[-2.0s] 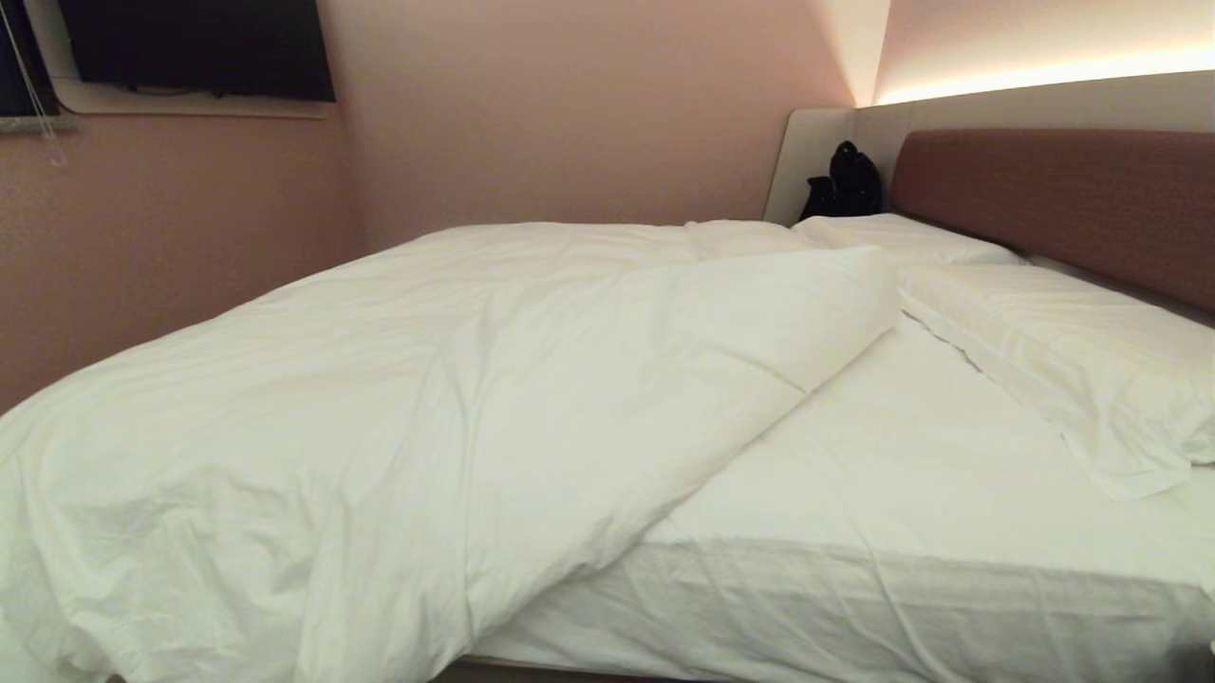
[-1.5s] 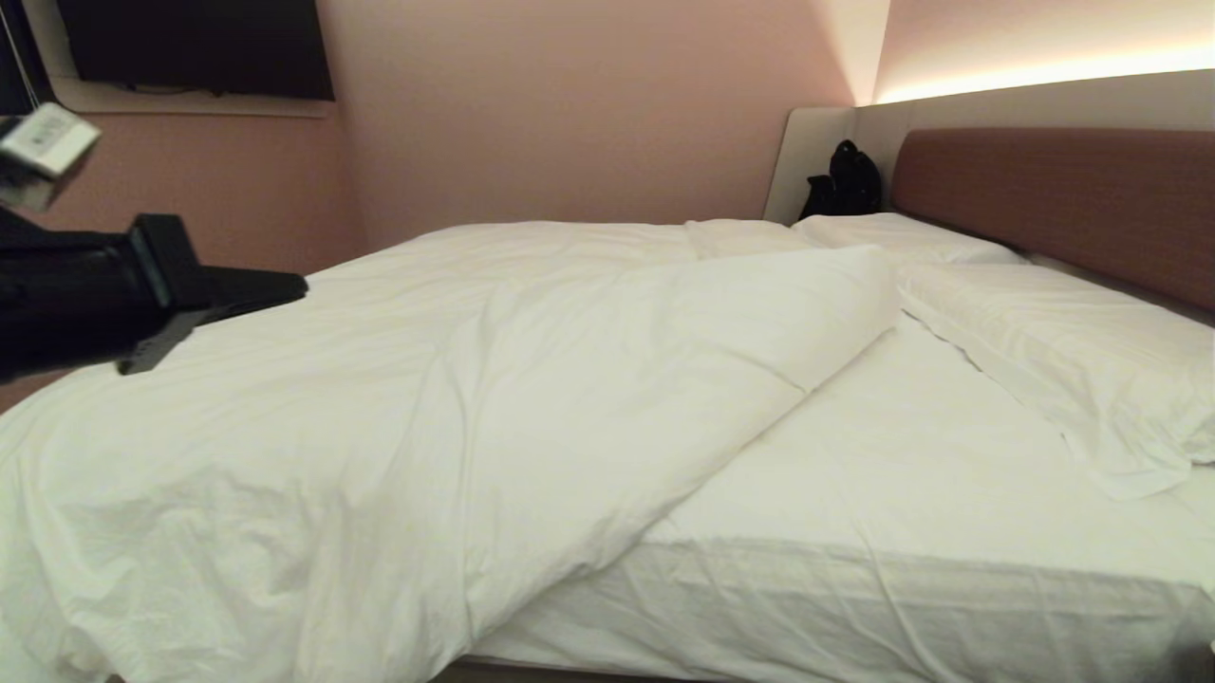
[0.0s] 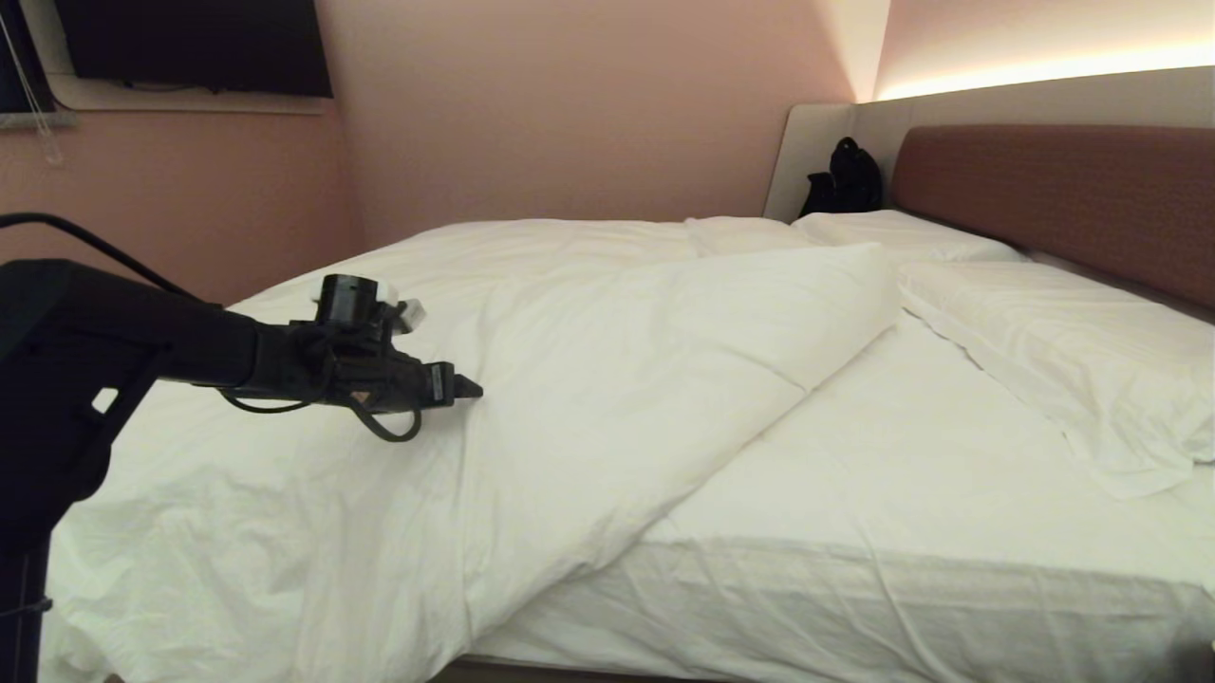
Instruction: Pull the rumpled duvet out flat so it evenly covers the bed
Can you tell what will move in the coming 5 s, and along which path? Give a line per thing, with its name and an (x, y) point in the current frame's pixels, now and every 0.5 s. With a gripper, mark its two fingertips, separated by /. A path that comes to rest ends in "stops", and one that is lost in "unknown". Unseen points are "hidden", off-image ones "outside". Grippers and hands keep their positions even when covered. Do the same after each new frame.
white duvet: (410, 429) (410, 429) (410, 429) (410, 429) (410, 429) (411, 429) (416, 431) (423, 437) (436, 446) (448, 456) (453, 460)
robot's left gripper: (423, 397)/(478, 389) (415, 400)/(478, 397) (440, 411)/(502, 410) (453, 422)/(513, 422) (469, 426)/(499, 426) (492, 406)/(495, 405) (553, 385)/(557, 384) (598, 499)/(604, 500) outside outside outside

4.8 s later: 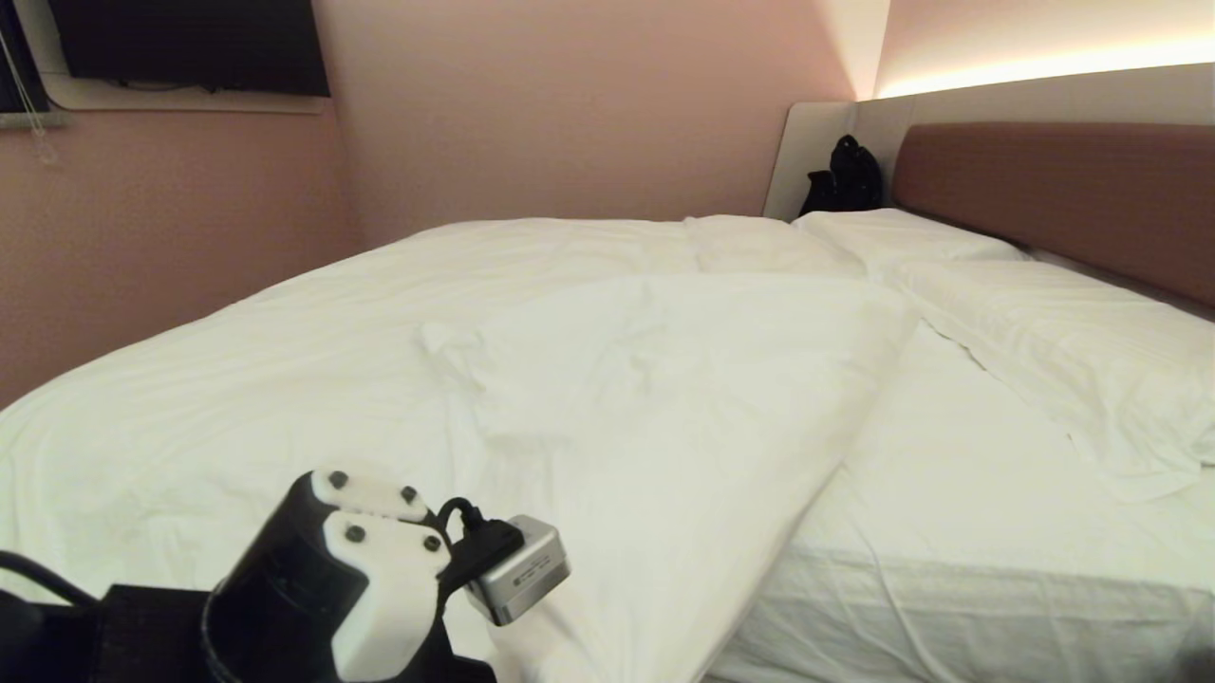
robot's left gripper: outside outside (597, 650)/(657, 675) (542, 642)/outside (390, 614)/(513, 628) (398, 506)/(467, 506) (351, 384)/(355, 383) (63, 322)/(68, 321) outside outside outside

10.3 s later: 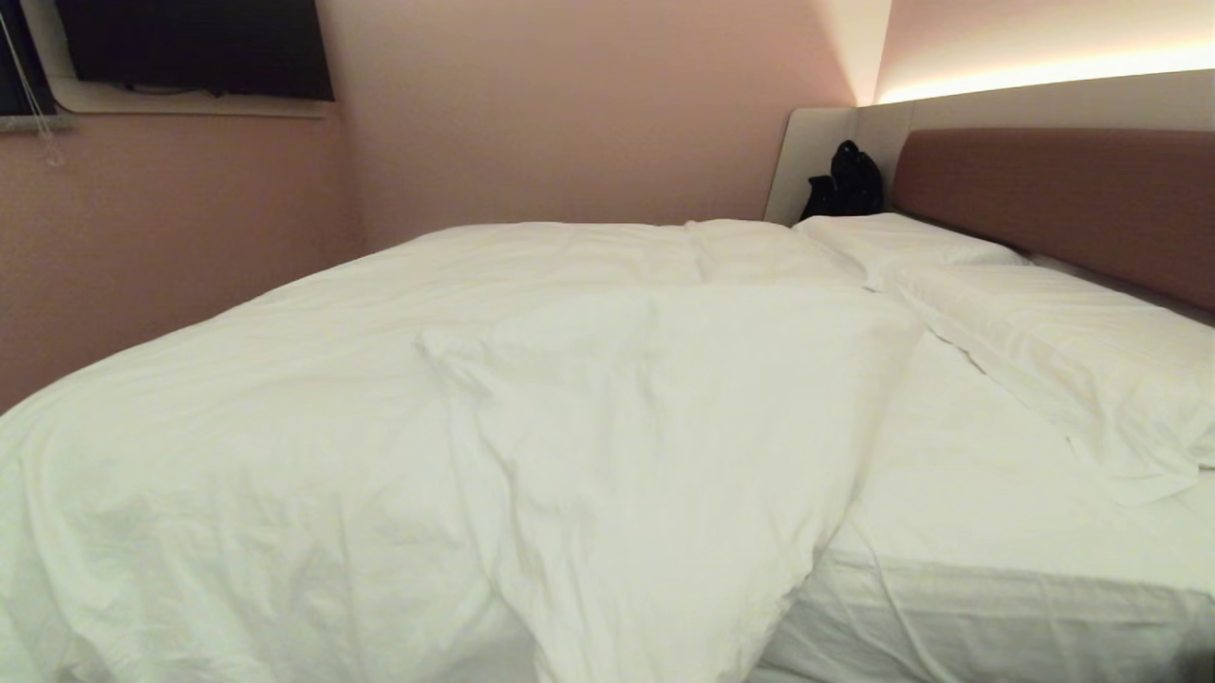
robot's left gripper: outside outside outside outside outside outside outside outside (131, 471)/(133, 470) (376, 349)/(378, 346) (491, 385)/(493, 383)

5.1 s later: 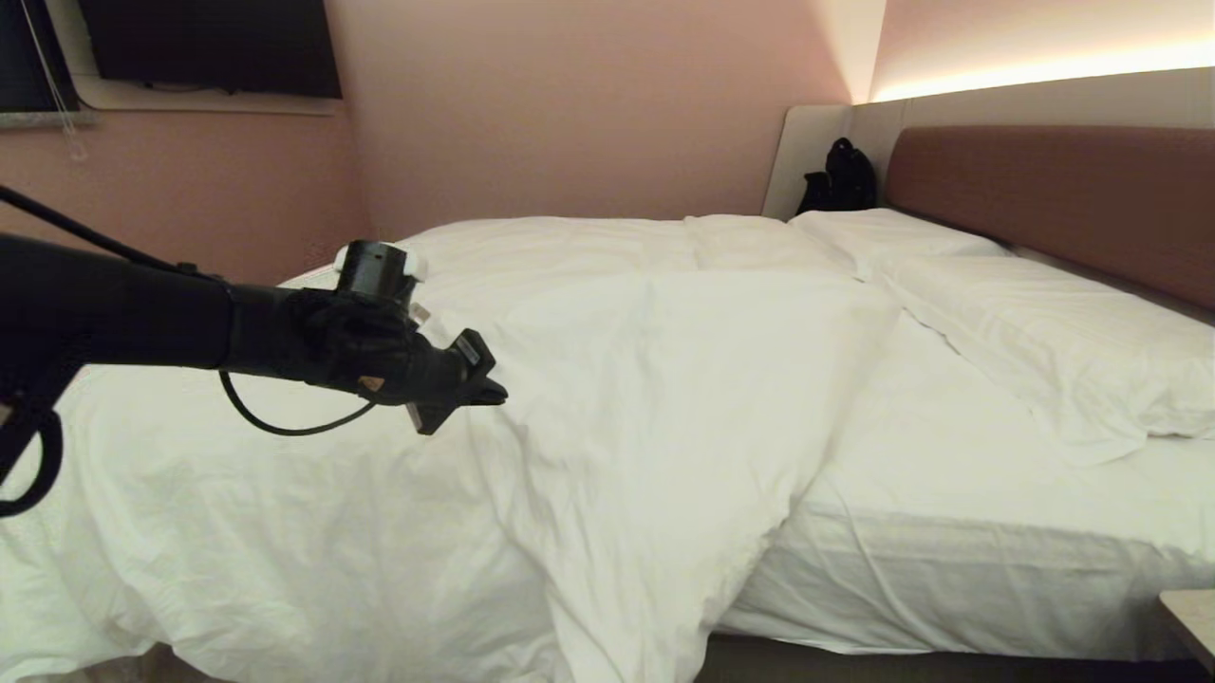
white duvet: (450, 453) (450, 453) (450, 453) (450, 453) (450, 453) (450, 453) (451, 453) (455, 454) (466, 456) (479, 459) (494, 463)
robot's left gripper: (502, 394)/(504, 392) (517, 416)/(529, 404) (494, 429)/(534, 395) (501, 438)/(551, 398) (523, 443)/(577, 404) (540, 444)/(583, 414) (563, 431)/(566, 429) (582, 430)/(584, 429) (683, 468)/(687, 466) (777, 511)/(781, 509) (860, 570)/(865, 569)

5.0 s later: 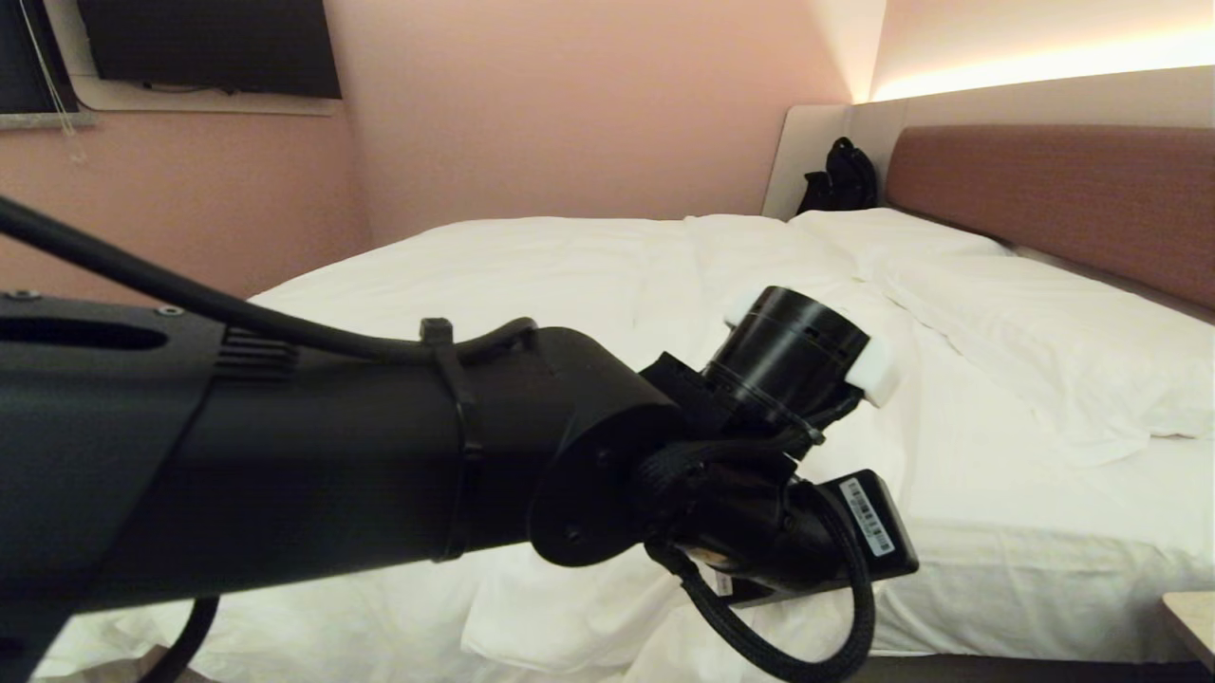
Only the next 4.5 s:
white duvet: (494, 463) (504, 465) (512, 467) (520, 468) stops
robot's left gripper: (860, 570)/(865, 569) (941, 641)/(948, 641) (911, 664)/(1006, 661) outside (760, 508)/(985, 527) (545, 312)/(611, 311) (270, 249)/(275, 249) outside outside outside

